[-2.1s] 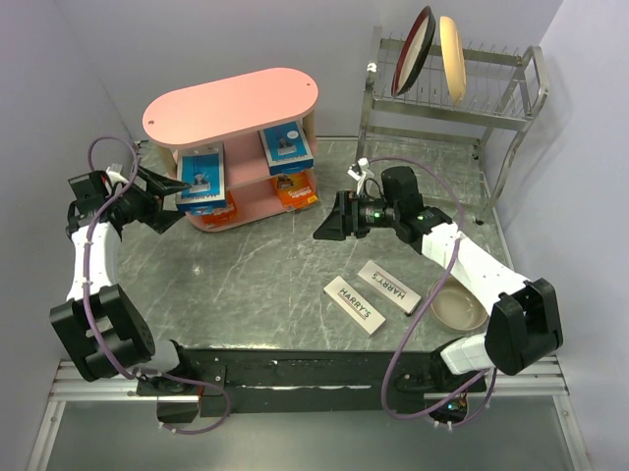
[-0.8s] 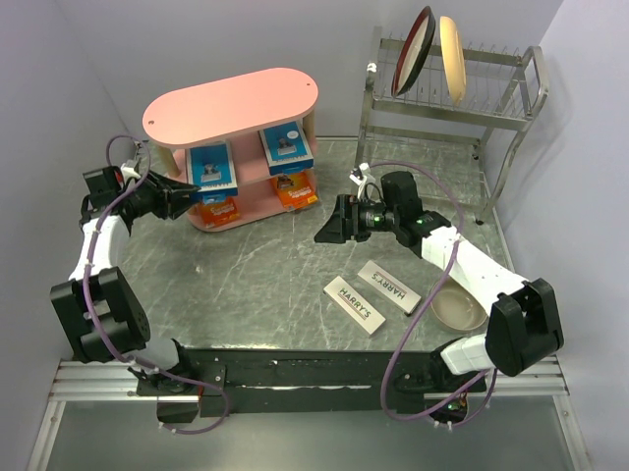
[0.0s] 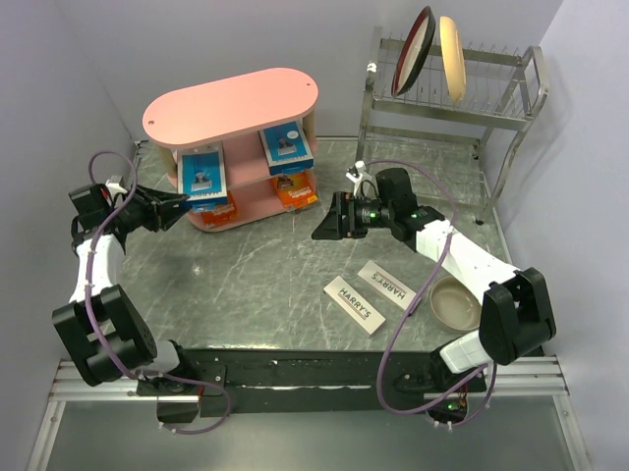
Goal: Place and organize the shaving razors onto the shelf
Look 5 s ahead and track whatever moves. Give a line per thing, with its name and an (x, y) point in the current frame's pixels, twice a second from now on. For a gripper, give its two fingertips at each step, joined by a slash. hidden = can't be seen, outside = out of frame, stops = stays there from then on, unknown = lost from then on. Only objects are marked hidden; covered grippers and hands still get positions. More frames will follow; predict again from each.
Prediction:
blue razor box: (201, 177) (207, 174) (209, 173) (206, 175) (204, 173) (204, 169) (203, 166) stops
robot's left gripper: (188, 207)/(187, 197) (192, 204)/(192, 193) (198, 205)/(198, 194) (198, 210)/(198, 199) (194, 217)/(193, 195) (183, 229)/(182, 196) (181, 237)/(180, 205) (176, 241)/(177, 209) (203, 234)/(214, 211) (209, 203)/(209, 202) (206, 192)/(207, 191)
robot's right gripper: (312, 235)/(329, 235) (307, 233)/(323, 231) (250, 223)/(251, 223) (233, 206)/(233, 206) (228, 197)/(228, 197) (225, 195)/(225, 195) (222, 191)/(223, 191) (224, 196)/(228, 196) (341, 202)/(364, 197) (359, 218)/(382, 213) (361, 221)/(382, 216)

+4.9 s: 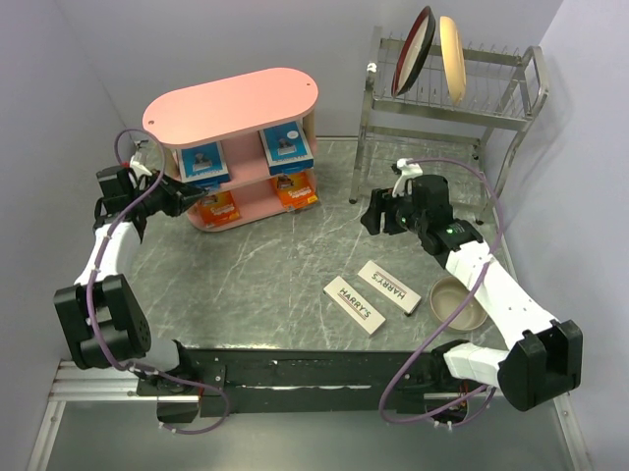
white Harry's razor box: (354, 305) (354, 305) (354, 305) (351, 310) (343, 313) (329, 309) (323, 301) (322, 295) (325, 292) (327, 290) (332, 286)
robot's left gripper: (206, 192)/(206, 191) (208, 233)/(217, 212) (207, 246)/(217, 224) (206, 245)/(217, 225) (205, 243)/(217, 223) (204, 242)/(217, 224) (223, 221)/(242, 228) (265, 243)/(271, 277) (294, 295)/(294, 298) (316, 302)/(316, 302) (338, 268)/(333, 291)
robot's right gripper: (362, 219)/(384, 215) (340, 275)/(360, 253) (344, 302)/(359, 277) (335, 319)/(346, 292) (326, 318)/(329, 298) (302, 316)/(301, 301) (309, 270)/(313, 249) (338, 258)/(346, 236) (354, 238)/(368, 218) (369, 230)/(387, 212) (374, 235)/(392, 219)

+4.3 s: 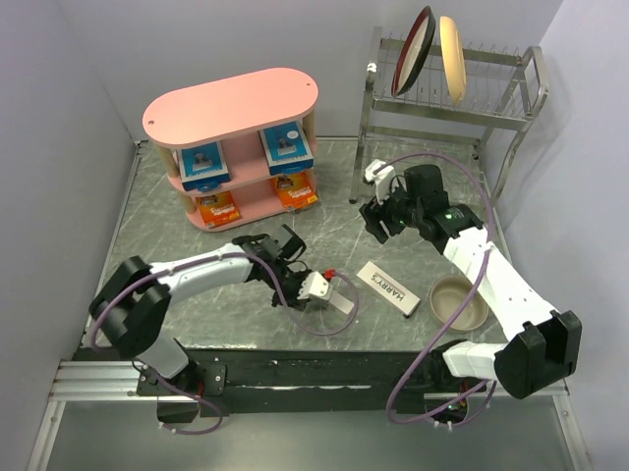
white Harry's razor box: (325, 291) (330, 287) (335, 283) (337, 281) (333, 283) (322, 253) (288, 151) (234, 118) (211, 128) stops
robot's left gripper: (304, 309)/(304, 309) (336, 283)/(336, 286) (332, 255)/(320, 285) (335, 260)/(321, 285) (336, 272)/(328, 289) (323, 265)/(320, 282) (272, 158)/(286, 175) (203, 95)/(233, 108) (145, 85)/(182, 88) (171, 104)/(212, 108) (199, 122)/(237, 125)
robot's right gripper: (366, 228)/(384, 210) (373, 234)/(391, 217) (374, 236)/(392, 220) (379, 235)/(397, 221) (379, 235)/(397, 221) (377, 228)/(396, 215) (374, 224)/(394, 213) (374, 232)/(394, 223) (373, 233)/(394, 224) stops

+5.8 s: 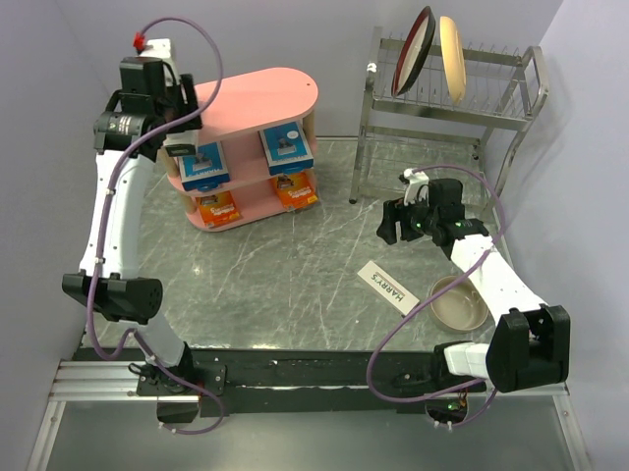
white Harry's razor box: (181, 122) (173, 115) (167, 111) stops
white Harry's razor box: (388, 287) (388, 287) (388, 287) (388, 287) (387, 286) (332, 265) (319, 260) (318, 260) (317, 261) (317, 261) (316, 253)
robot's left gripper: (168, 117)/(196, 114) (153, 109)/(177, 104) (149, 107)/(188, 98) (122, 120)/(171, 120) (127, 143)/(174, 145) (29, 102)/(89, 86) (43, 97)/(98, 81) (44, 98)/(97, 80) (42, 101)/(94, 82) (39, 102)/(90, 82) (38, 105)/(89, 85)
robot's right gripper: (378, 232)/(400, 225) (378, 234)/(400, 227) (378, 235)/(400, 228) (367, 281)/(382, 258) (377, 294)/(388, 277) (324, 266)/(332, 250) (315, 264)/(330, 241) (321, 274)/(333, 255) (317, 274)/(327, 254) (318, 275)/(328, 256) (321, 270)/(328, 255)

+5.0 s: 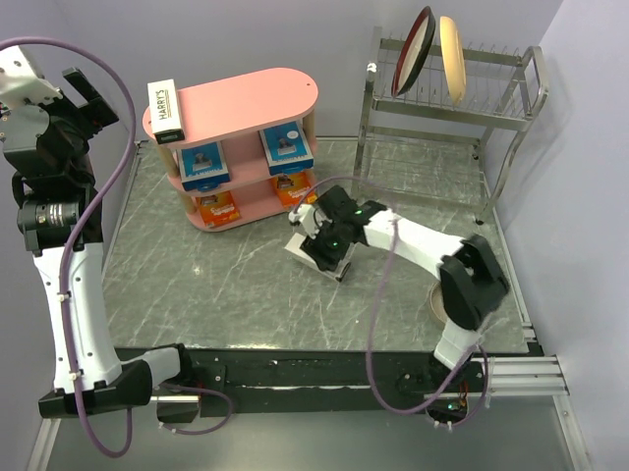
white Harry's razor box: (317, 257) (292, 149) (274, 96) (273, 89) (276, 94) (276, 95) (272, 96) (273, 93) (278, 88) stops
robot's left gripper: (38, 105)/(89, 84) (47, 105)/(96, 85) (67, 129)/(113, 110) (70, 133)/(113, 114) (68, 133)/(111, 114) (68, 134)/(110, 113) (66, 134)/(108, 113) (64, 134)/(106, 113) (64, 135)/(106, 113) (68, 139)/(109, 117) (71, 138)/(112, 117)
robot's right gripper: (321, 269)/(328, 253) (297, 170)/(310, 151) (274, 113)/(290, 101) (268, 97)/(289, 84) (266, 93)/(291, 83) (259, 95)/(289, 83) (260, 100)/(287, 90) (264, 103)/(288, 95) (270, 96)/(292, 92) (255, 99)/(290, 92) (269, 93)/(307, 84)

